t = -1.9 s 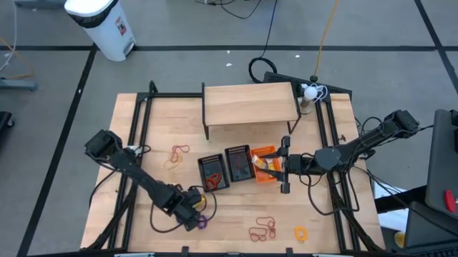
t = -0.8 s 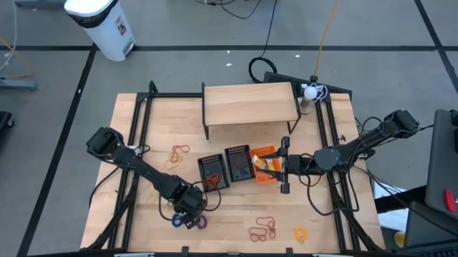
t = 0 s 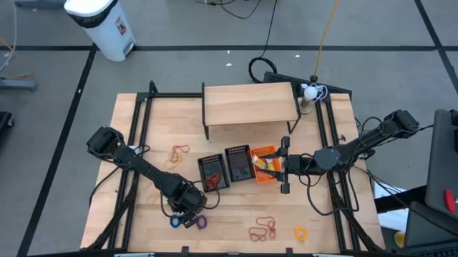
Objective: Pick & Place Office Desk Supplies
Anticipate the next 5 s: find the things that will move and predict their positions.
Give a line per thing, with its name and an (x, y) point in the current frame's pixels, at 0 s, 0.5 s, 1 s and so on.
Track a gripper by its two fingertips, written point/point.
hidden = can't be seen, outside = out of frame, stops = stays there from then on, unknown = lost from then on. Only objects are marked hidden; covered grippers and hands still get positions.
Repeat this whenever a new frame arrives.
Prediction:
robot's left gripper: (177, 210)/(184, 220) (179, 204)/(185, 214) (179, 198)/(185, 208) (184, 193)/(190, 203) (184, 193)/(190, 204) (185, 200)/(185, 202) (185, 200)/(185, 201) (193, 197)/(193, 198) (200, 185)/(200, 186) (220, 157)/(220, 158) (228, 150)/(228, 151)

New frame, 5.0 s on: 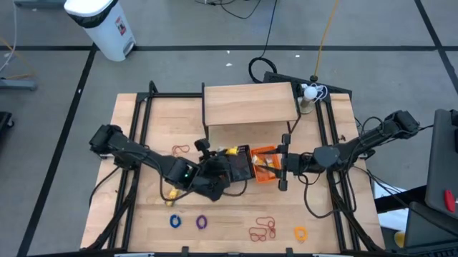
yellow wrapped candy bar: (228, 151) (230, 144) (233, 152) (237, 160) (239, 163) (240, 161) (239, 160) (240, 157) (243, 154) (257, 148) (270, 151)
robot's left gripper: (228, 150)/(228, 151) (228, 144)/(229, 145) (228, 149)/(229, 150) (237, 163)/(237, 165) (239, 164)/(239, 166) (239, 160)/(240, 161) (240, 162)/(240, 163) (238, 158)/(239, 162) (228, 153)/(230, 157) (212, 155)/(214, 160) (206, 158)/(208, 163)
robot's right gripper: (257, 164)/(258, 153) (256, 157)/(257, 146) (255, 162)/(256, 152) (248, 168)/(248, 158) (247, 168)/(246, 159) (247, 168)/(246, 158) (247, 168)/(246, 159) (247, 161)/(247, 160) (250, 159)/(250, 158) (264, 150)/(264, 149) (274, 149)/(274, 148)

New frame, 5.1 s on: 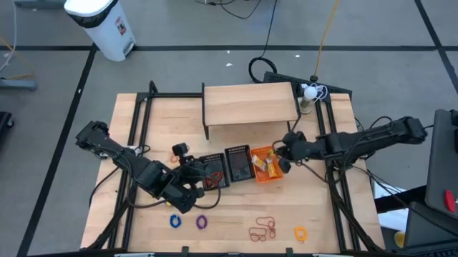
yellow wrapped candy bar: (272, 153) (262, 161) stops
robot's left gripper: (206, 158)/(208, 163) (206, 159)/(209, 164) (207, 161)/(209, 166) (186, 182)/(188, 187) (169, 186)/(172, 190) (164, 186)/(173, 193) (168, 195)/(178, 202) (161, 196)/(171, 203) (164, 197)/(174, 204) stops
robot's right gripper: (274, 151)/(275, 150) (264, 162)/(267, 155) (260, 166)/(262, 156) (263, 204)/(260, 191) (252, 205)/(249, 192) (247, 199)/(245, 186) (248, 199)/(245, 186) (250, 204)/(248, 192) stops

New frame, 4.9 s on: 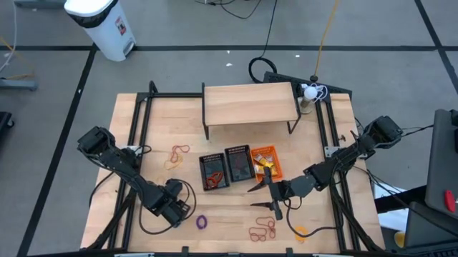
yellow wrapped candy bar: (263, 161) (263, 161) (263, 161) (263, 161) (263, 161) (270, 161) (273, 160) stops
yellow wrapped candy bar: hidden hidden hidden hidden (186, 184) (205, 175) (209, 174) (215, 186) (228, 193) (237, 200) (241, 196)
black plastic basket: (214, 172) (214, 172) (214, 172) (214, 172) (214, 172) (220, 170) (225, 168) stops
black plastic basket: (240, 163) (240, 163) (240, 163) (240, 163) (240, 163) (245, 162) (249, 161) stops
orange plastic basket: (266, 164) (266, 164) (266, 164) (266, 164) (266, 164) (271, 162) (275, 161) stops
robot's left gripper: (166, 198)/(176, 204) (166, 198)/(176, 203) (168, 200)/(179, 204) (172, 200)/(179, 202) (185, 192)/(187, 194) (201, 182)/(202, 184) (201, 178)/(202, 180) (210, 192)/(210, 195) (225, 198)/(225, 201) (233, 208)/(233, 211) (237, 201)/(237, 204)
robot's right gripper: (250, 204)/(248, 192) (250, 204)/(248, 192) (250, 204)/(248, 192) (250, 204)/(248, 192) (249, 201)/(246, 189) (245, 194)/(243, 181) (243, 179)/(243, 168) (242, 176)/(243, 164) (247, 198)/(245, 187) stops

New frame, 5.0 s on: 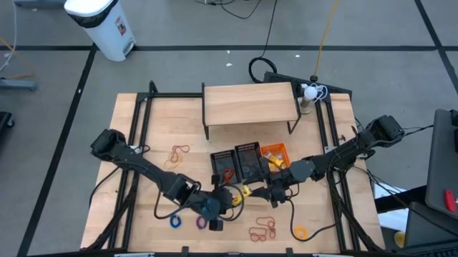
yellow wrapped candy bar: (241, 196) (242, 195) (243, 196) (243, 197) (243, 196) (242, 194) (240, 193) (248, 178) (261, 154) (271, 138) (273, 149)
robot's left gripper: (237, 201)/(237, 204) (238, 199)/(238, 202) (239, 195)/(239, 199) (239, 198)/(238, 203) (240, 198)/(239, 204) (239, 193)/(239, 199) (240, 186)/(242, 201) (239, 181)/(240, 203) (229, 180)/(230, 201) (226, 182)/(228, 202) (227, 184)/(229, 203)
robot's right gripper: (246, 194)/(243, 184) (247, 197)/(244, 187) (246, 195)/(245, 189) (245, 191)/(245, 190) (245, 191)/(245, 189) (245, 189)/(244, 188) (245, 190)/(244, 188) (247, 175)/(247, 173) (268, 154)/(269, 153) (276, 137)/(277, 136) (278, 150)/(279, 149)

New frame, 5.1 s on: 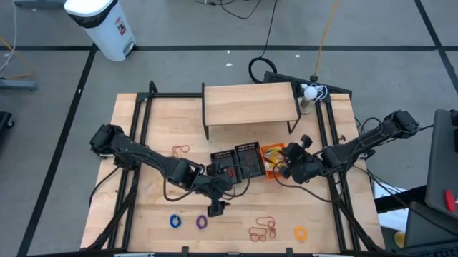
robot's left gripper: (228, 184)/(230, 204) (232, 185)/(233, 205) (234, 185)/(235, 205) (247, 188)/(248, 208) (258, 188)/(258, 209) (243, 191)/(240, 213) (237, 194)/(231, 214) (245, 193)/(242, 214) (244, 177)/(243, 194) (220, 173)/(220, 189) (214, 170)/(215, 186)
robot's right gripper: (280, 150)/(280, 148) (277, 155)/(280, 151) (272, 158)/(277, 150) (264, 159)/(269, 151) (263, 161)/(267, 153) (262, 163)/(266, 154) (259, 154)/(263, 145) (259, 160)/(261, 151) (262, 163)/(263, 154) (286, 165)/(287, 158) (290, 177)/(289, 171)

